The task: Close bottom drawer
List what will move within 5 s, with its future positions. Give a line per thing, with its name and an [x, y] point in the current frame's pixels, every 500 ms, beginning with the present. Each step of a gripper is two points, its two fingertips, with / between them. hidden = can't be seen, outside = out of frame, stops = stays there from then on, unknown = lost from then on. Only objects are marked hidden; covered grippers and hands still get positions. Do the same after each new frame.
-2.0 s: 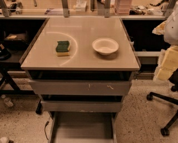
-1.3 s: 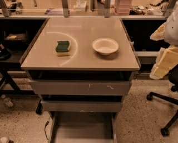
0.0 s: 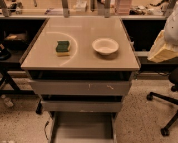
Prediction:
robot gripper with yellow fingers: [149, 54]/[149, 59] [143, 72]/[142, 77] [132, 99]/[132, 104] [131, 109]/[131, 114] [129, 116]/[129, 121] outside outside outside outside outside outside

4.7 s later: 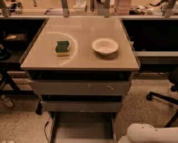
gray drawer: [83, 131] [83, 131] [83, 131] [83, 131] [83, 131] [83, 131] [83, 131] [83, 131] [83, 130] [83, 128] [83, 125]

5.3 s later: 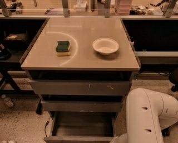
gray drawer: [83, 123] [83, 123] [83, 120] [83, 118] [83, 116] [83, 115] [83, 111] [83, 109] [83, 107] stops
robot gripper with yellow fingers: outside [109, 142]/[107, 142] [107, 138]/[105, 141] [107, 136]/[105, 138] [107, 134]/[105, 136] [107, 131]/[105, 133] [107, 126]/[105, 128] [107, 122]/[105, 124] [107, 120]/[104, 121] [107, 119]/[104, 120] [107, 118]/[104, 120]

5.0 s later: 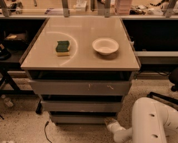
robot gripper with yellow fingers: [107, 118]/[104, 120] [108, 119]/[105, 120] [109, 119]/[107, 121] [110, 116]/[108, 118] [112, 113]/[109, 114] [115, 113]/[112, 114] [121, 119]/[118, 121] outside outside outside outside

